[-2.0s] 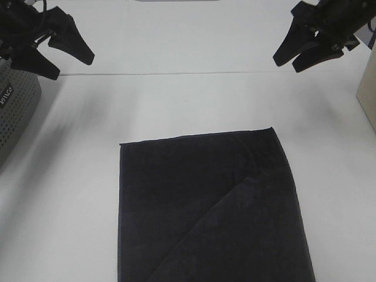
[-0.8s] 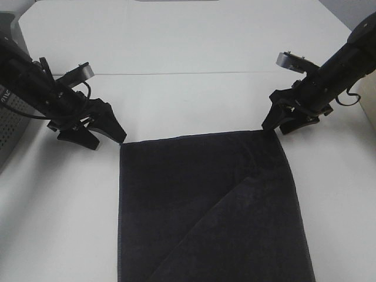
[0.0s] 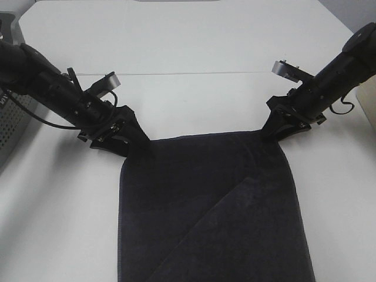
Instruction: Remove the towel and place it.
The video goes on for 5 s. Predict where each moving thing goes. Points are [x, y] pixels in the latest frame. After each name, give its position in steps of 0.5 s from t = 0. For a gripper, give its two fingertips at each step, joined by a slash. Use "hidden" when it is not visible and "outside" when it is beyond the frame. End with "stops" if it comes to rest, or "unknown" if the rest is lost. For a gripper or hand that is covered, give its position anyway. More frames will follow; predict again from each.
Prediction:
dark navy towel: [210, 211] [210, 211] [209, 209] [200, 200] [203, 194] [211, 190] [214, 187] [217, 185] [219, 186] stops
left gripper: [130, 155]/[149, 145] [128, 155]/[133, 150] [126, 147]/[131, 143] [125, 117]/[129, 113] [135, 96]/[140, 92] [148, 86]/[152, 82] [154, 86]/[158, 82] [160, 86]/[164, 82] [164, 92]/[167, 88] [164, 93]/[168, 89] [165, 95]/[169, 90]
right gripper: [262, 136]/[276, 140] [269, 134]/[274, 137] [270, 130]/[273, 134] [264, 117]/[267, 121] [263, 96]/[266, 100] [265, 81]/[268, 85] [263, 76]/[266, 80] [262, 71]/[264, 75] [258, 74]/[261, 79] stops

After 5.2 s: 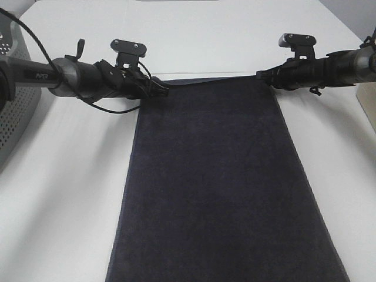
left gripper: [166, 95]/[169, 90] [165, 89]/[169, 84] [165, 83]/[169, 78] [162, 78]/[165, 73] [161, 79]/[164, 74] [156, 73]/[159, 67] [163, 50]/[165, 43] [139, 33]/[145, 19] [76, 20]/[98, 14] [22, 18]/[56, 19] outside
right gripper: [256, 74]/[260, 79] [257, 77]/[260, 82] [258, 80]/[261, 85] [258, 81]/[261, 86] [258, 81]/[261, 86] [258, 81]/[261, 86] [260, 63]/[263, 69] [273, 47]/[283, 51] [293, 49]/[308, 51] [324, 44]/[343, 46] outside

